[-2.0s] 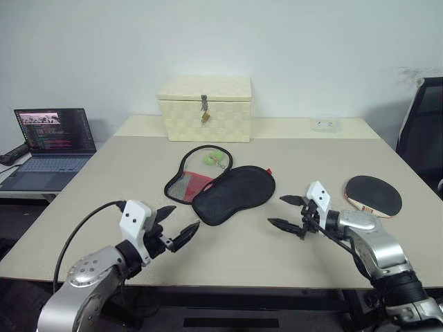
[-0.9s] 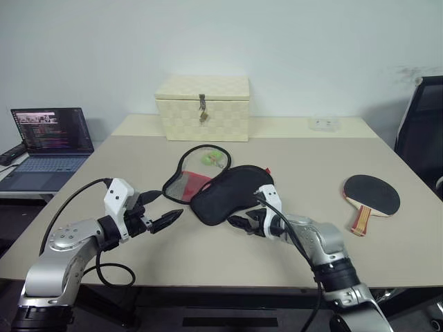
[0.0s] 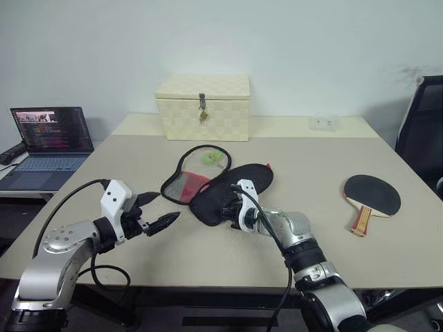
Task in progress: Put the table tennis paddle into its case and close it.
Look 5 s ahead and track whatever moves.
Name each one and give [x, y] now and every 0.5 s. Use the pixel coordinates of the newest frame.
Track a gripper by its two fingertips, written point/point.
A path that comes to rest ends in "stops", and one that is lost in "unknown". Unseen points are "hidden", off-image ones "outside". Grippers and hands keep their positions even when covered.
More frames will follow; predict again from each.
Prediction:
black and red paddle case: [217, 184] [240, 192] [246, 188] [252, 184] [255, 182] [255, 183] [255, 183] [255, 183] [255, 183] [251, 183] [251, 183]
table tennis paddle: [370, 201] [370, 201] [370, 201] [370, 201] [370, 201] [370, 201] [370, 201] [370, 201] [369, 198] [332, 194] [332, 196]
green zipper charm: [213, 158] [219, 164] [222, 165] [225, 165] [226, 165] [226, 165] [226, 165] [226, 165] [226, 165] [221, 166] [221, 166]
left gripper: [161, 194]/[180, 212] [177, 191]/[196, 212] [181, 191]/[199, 213] [185, 192]/[202, 213] [191, 191]/[208, 212] [197, 188]/[214, 209] [204, 185]/[219, 207] [210, 180]/[223, 205] [208, 182]/[221, 207] stops
right gripper: [221, 210]/[221, 214] [260, 216]/[260, 220] [273, 209]/[272, 213] [286, 202]/[285, 206] [301, 192]/[297, 199] [324, 177]/[314, 191] [346, 172]/[335, 192] [353, 192]/[345, 212] [350, 205]/[346, 210] [338, 213]/[335, 216] [338, 210]/[327, 216]

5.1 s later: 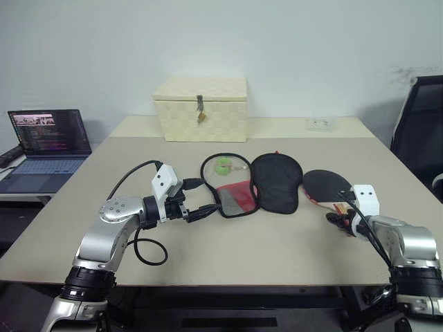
black and red paddle case: [251, 183] [251, 183] [246, 183] [246, 183] [246, 183] [246, 183] [246, 183] [247, 183] [248, 183] [251, 183] [260, 181]
table tennis paddle: [332, 196] [329, 196] [322, 185] [291, 159] [273, 170] [274, 172] [271, 174] [272, 175] [274, 175] stops
left gripper: [206, 181]/[220, 205] [210, 184]/[222, 210] [212, 192]/[221, 220] [211, 194]/[221, 222] [210, 193]/[221, 221] [210, 192]/[221, 220] [208, 193]/[219, 220] [195, 190]/[209, 212] [196, 185]/[207, 201] [199, 181]/[208, 190] [216, 174]/[222, 181]
right gripper: [338, 210]/[326, 216] [336, 206]/[326, 212] [326, 200]/[322, 202] [295, 176]/[291, 178] [277, 186]/[274, 189] [279, 188]/[276, 191] [277, 185]/[272, 191] [280, 162]/[261, 177] [278, 168]/[262, 186] [277, 172]/[263, 193] [287, 169]/[271, 186]

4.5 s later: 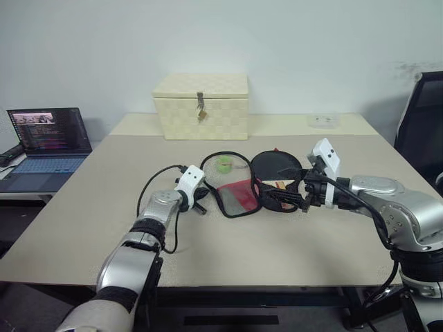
black and red paddle case: [251, 183] [261, 181] [270, 179] [273, 178] [269, 178] [260, 177] [257, 177] [255, 180] [249, 196] [238, 222] [233, 232]
table tennis paddle: [278, 175] [278, 175] [278, 175] [275, 175] [270, 174] [262, 175] [258, 176] [255, 178] [250, 192] [240, 214] [235, 223]
green zipper charm: [223, 165] hidden hidden [221, 165] [216, 165] [209, 167] [208, 167] [208, 166] [211, 170] [214, 179] [213, 186]
left gripper: [200, 181]/[209, 190] [217, 174]/[223, 181] [234, 167]/[237, 171] [236, 164]/[238, 166] [220, 170]/[221, 173] [210, 180]/[211, 183] [204, 191]/[204, 193] [198, 206]/[198, 208] [194, 223]/[195, 225] [192, 236]/[192, 239] [192, 239]/[192, 242]
right gripper: [277, 172]/[262, 193] [288, 169]/[271, 186] [299, 167]/[280, 179] [303, 167]/[284, 176] [293, 175]/[277, 185] [274, 180]/[265, 186] [263, 184]/[261, 188] [261, 189]/[260, 192] [257, 204]/[255, 207] [246, 229]/[245, 232] [247, 239]/[241, 245]

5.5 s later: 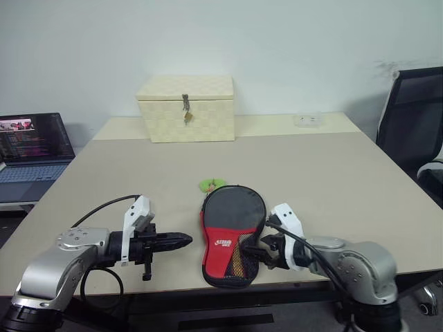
black and red paddle case: [233, 234] [236, 234] [240, 234] [240, 234] [241, 236] [241, 235] [241, 235] [241, 235] [242, 235] [245, 237] [246, 238]
table tennis paddle: [235, 224] [238, 224] [242, 224] [243, 225] [244, 226] [244, 226] [244, 226] [244, 226] [245, 226] [247, 228] [249, 229]
green zipper charm: [213, 186] [217, 185] [221, 185] [222, 185] [222, 185] [221, 184] [219, 183] [221, 180] [238, 174] hidden [272, 181]
left gripper: [192, 238]/[192, 241] [181, 217]/[190, 222] [169, 191]/[189, 199] [193, 178]/[211, 188] [211, 182]/[224, 191] [217, 185]/[220, 187] [215, 185]/[218, 187] [217, 182]/[220, 184] [236, 174]/[238, 177] [254, 177]/[256, 179] [269, 181]/[271, 184]
right gripper: [260, 239]/[242, 250] [248, 228]/[230, 246] [230, 219]/[213, 238] [233, 218]/[216, 236] [236, 221]/[218, 239] [238, 223]/[219, 242] [237, 218]/[221, 235] [237, 216]/[223, 231] [243, 222]/[228, 240] [246, 227]/[231, 245] [247, 228]/[231, 246]

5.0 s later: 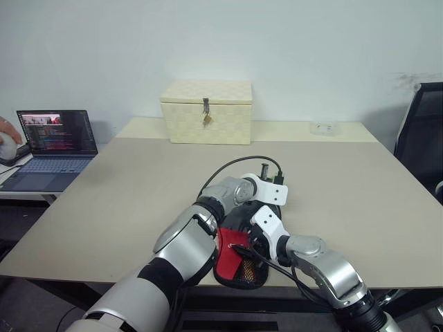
green zipper charm: [272, 181] [291, 188] hidden [289, 199] [292, 199] [293, 199] [293, 199] [294, 198] [300, 207] [303, 231] [295, 255]
left gripper: [269, 181]/[271, 184] [287, 185]/[287, 191] [280, 177]/[279, 194] [241, 173]/[256, 184] [241, 201]/[246, 224] [245, 212]/[246, 238] [247, 214]/[246, 240] [248, 215]/[247, 242] [249, 216]/[248, 243] [250, 217]/[250, 243] [253, 218]/[253, 243]
right gripper: [247, 228]/[231, 246] [247, 228]/[231, 246] [245, 228]/[229, 246] [250, 226]/[234, 244] [280, 224]/[267, 244] [289, 214]/[275, 233] [294, 200]/[282, 217] [295, 196]/[288, 207] [301, 207]/[299, 212] [306, 232]/[302, 238] [296, 258]/[292, 265]

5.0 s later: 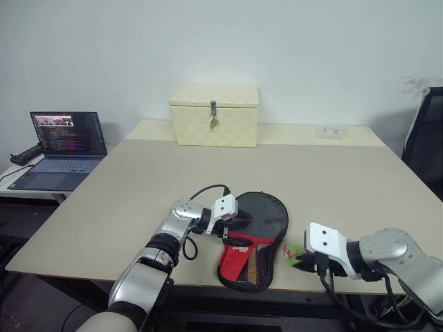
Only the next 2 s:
green zipper charm: [295, 255] [291, 308] [285, 317] [279, 320] [273, 311]
left gripper: [253, 218]/[253, 243] [256, 219]/[258, 243] [259, 219]/[260, 243] [258, 218]/[261, 242] [234, 220]/[240, 245]
right gripper: [296, 258]/[292, 265] [295, 311]/[291, 322] [290, 318]/[288, 325] [279, 296]/[279, 312] [279, 227]/[276, 243]

